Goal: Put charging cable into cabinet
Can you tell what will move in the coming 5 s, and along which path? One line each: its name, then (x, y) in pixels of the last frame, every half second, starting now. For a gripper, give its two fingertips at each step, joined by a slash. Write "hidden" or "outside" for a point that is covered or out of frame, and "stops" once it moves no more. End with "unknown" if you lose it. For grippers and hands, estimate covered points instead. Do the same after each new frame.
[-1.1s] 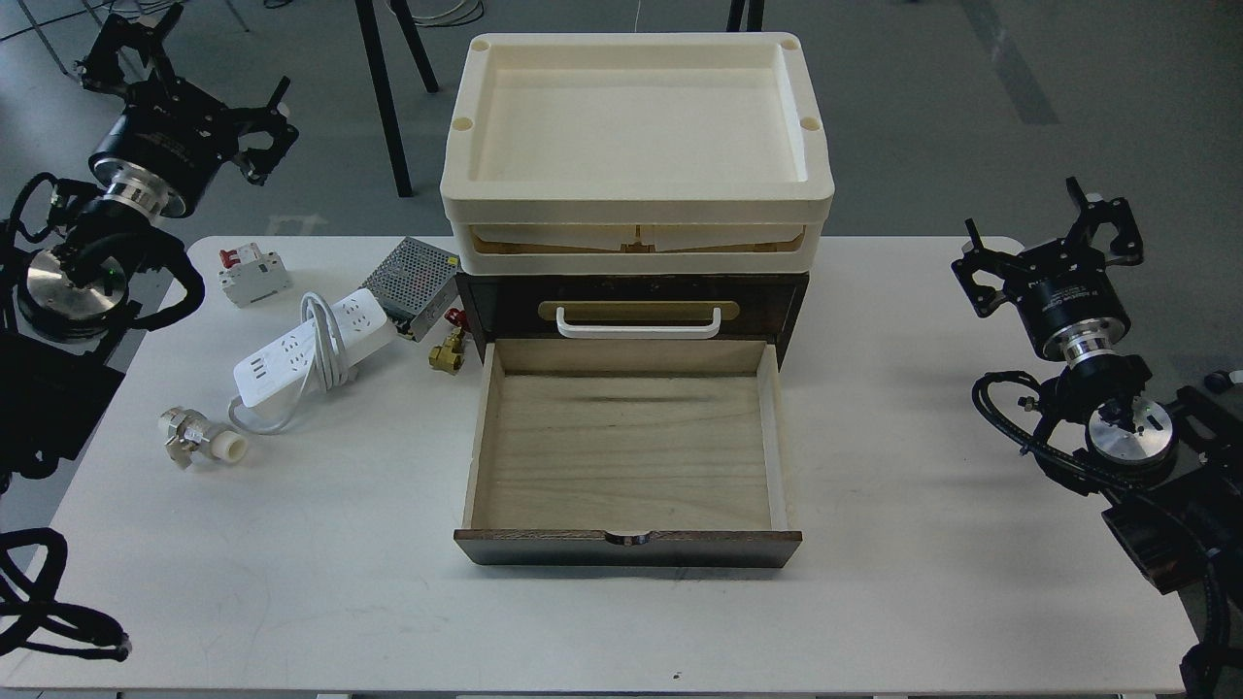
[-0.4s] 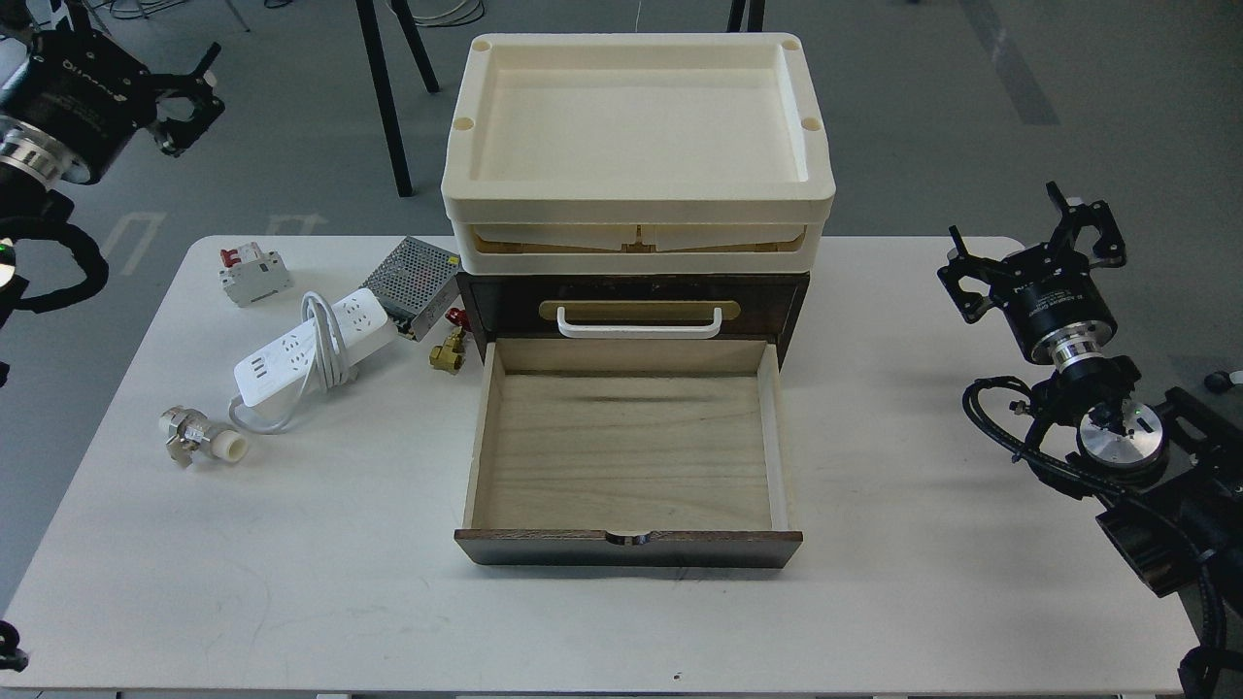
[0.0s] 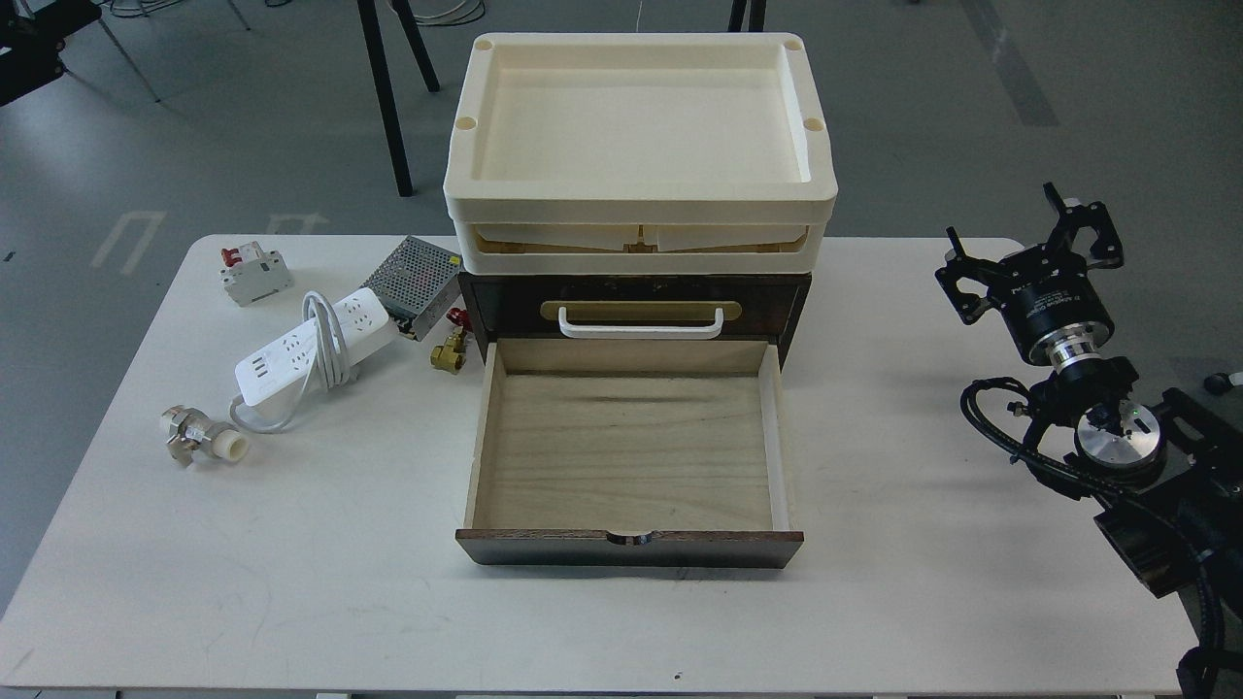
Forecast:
white power strip with coiled cable: (313, 351) (313, 351) (313, 351) (313, 351) (313, 351) (310, 351) (299, 341) (251, 277) (215, 135) (501, 50) (637, 211)
robot's left gripper: outside/(98, 2) (237, 118)/(174, 136) (289, 243)/(221, 240) (345, 282)/(279, 279) (347, 305)/(283, 303) (335, 327)/(291, 323) (315, 323)/(301, 321) (256, 261)/(255, 261) (112, 35)/(111, 34) outside (891, 257)/(891, 256)
robot's right gripper: (1046, 191)/(957, 230) (1031, 189)/(944, 231) (1021, 188)/(935, 232) (1013, 188)/(928, 235) (998, 190)/(917, 241) stops

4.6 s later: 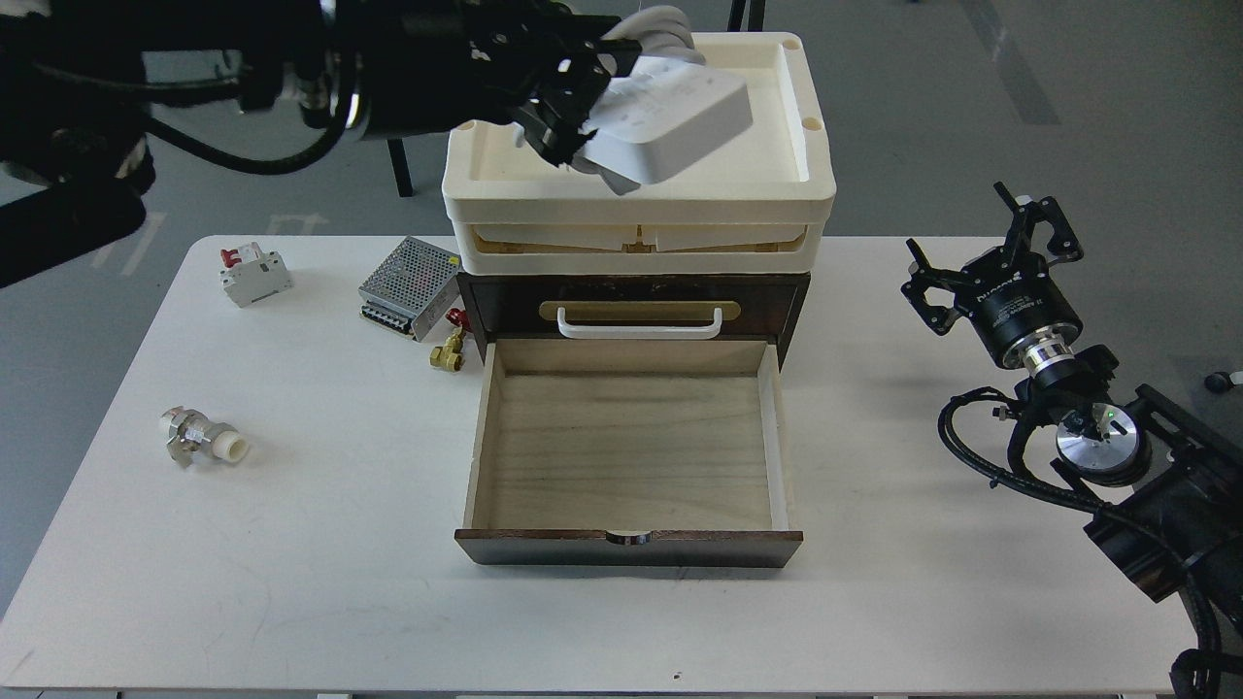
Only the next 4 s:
white power strip with coiled cable: (633, 111) (639, 248) (645, 385) (611, 420) (594, 431) (609, 447) stops
robot's left gripper: (626, 49)/(625, 48) (880, 318)/(880, 317) (720, 397)/(719, 395) (644, 393)/(641, 386) (616, 397)/(594, 358) (729, 348)/(664, 302) outside (141, 62)/(256, 120) unknown
robot's right gripper: (997, 191)/(916, 242) (996, 190)/(916, 241) (995, 192)/(915, 242) (995, 191)/(915, 242) (996, 191)/(915, 242) (997, 189)/(916, 240) (1008, 170)/(925, 222) (1064, 158)/(972, 202) unknown

